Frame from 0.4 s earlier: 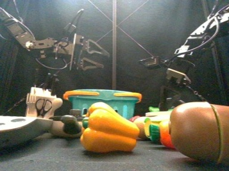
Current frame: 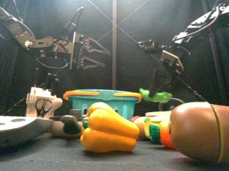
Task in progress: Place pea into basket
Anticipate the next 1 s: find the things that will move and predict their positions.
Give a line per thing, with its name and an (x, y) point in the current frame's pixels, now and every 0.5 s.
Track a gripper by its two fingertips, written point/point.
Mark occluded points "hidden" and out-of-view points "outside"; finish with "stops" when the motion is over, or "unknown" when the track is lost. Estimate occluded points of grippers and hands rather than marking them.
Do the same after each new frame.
green toy pea pod: (156, 96) (128, 77) hidden
right gripper: (151, 97)/(152, 94) (123, 77)/(125, 75) (119, 93)/(114, 89)

